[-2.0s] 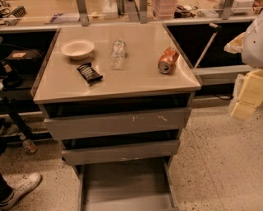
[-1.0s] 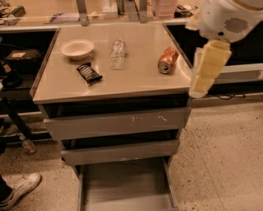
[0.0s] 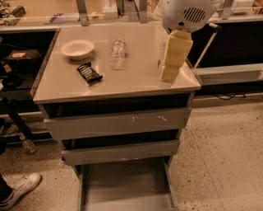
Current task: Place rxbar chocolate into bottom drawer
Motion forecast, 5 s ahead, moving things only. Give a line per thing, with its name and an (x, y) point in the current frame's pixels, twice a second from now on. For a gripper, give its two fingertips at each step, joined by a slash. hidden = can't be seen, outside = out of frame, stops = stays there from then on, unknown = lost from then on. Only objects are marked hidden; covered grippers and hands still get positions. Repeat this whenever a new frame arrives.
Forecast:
robot gripper: (164, 86)/(152, 16) (139, 85)/(128, 20) (127, 84)/(116, 22) (118, 81)/(109, 22) (110, 75)/(102, 20) (105, 70)/(97, 19) (100, 65)/(92, 17) (101, 64)/(93, 19) (101, 63)/(93, 20) (101, 64)/(93, 23) (100, 68)/(92, 29)

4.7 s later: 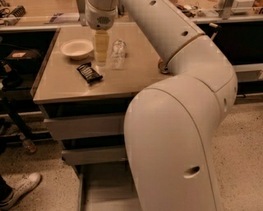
robot gripper: (101, 65)/(93, 25) (99, 70)/(91, 31) (98, 72)/(90, 34) (95, 78)/(88, 42) (94, 81)/(87, 47) (95, 83)/(89, 49) (96, 85)/(90, 52) (98, 86)/(92, 53) (97, 87)/(90, 54) (97, 87)/(90, 55) (96, 88)/(90, 59)

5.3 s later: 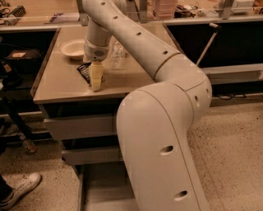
black chocolate rxbar: (90, 73) (90, 77) (90, 78) (90, 78) (93, 83) (96, 90) (97, 92) (104, 100) (112, 116) (114, 138) (115, 144)
robot gripper: (95, 89)/(89, 64) (94, 87)/(91, 73) (93, 86)/(91, 75) (93, 86)/(91, 76) (95, 92)/(93, 81) (98, 99)/(96, 88) (99, 102)/(97, 90) (105, 110)/(103, 98) (109, 127)/(108, 114) (111, 150)/(111, 136) (111, 155)/(111, 142)

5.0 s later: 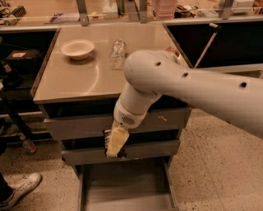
black chocolate rxbar: (115, 144) (120, 172) (119, 181) (118, 186) (115, 197) (112, 197) (109, 192) (108, 191) (107, 191) (107, 186) (110, 185)
robot gripper: (111, 155)/(111, 142) (116, 164)/(115, 161) (116, 171)/(115, 168) (116, 177)/(114, 174) (115, 190)/(113, 186) (114, 190)/(112, 186) (112, 187)/(111, 183) (112, 187)/(111, 183) (111, 188)/(110, 183) (112, 183)/(112, 179) (115, 183)/(115, 179)

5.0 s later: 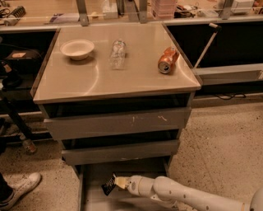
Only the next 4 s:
black chocolate rxbar: (110, 185) (110, 184) (111, 184) (111, 184) (112, 184) (114, 185) (115, 186) stops

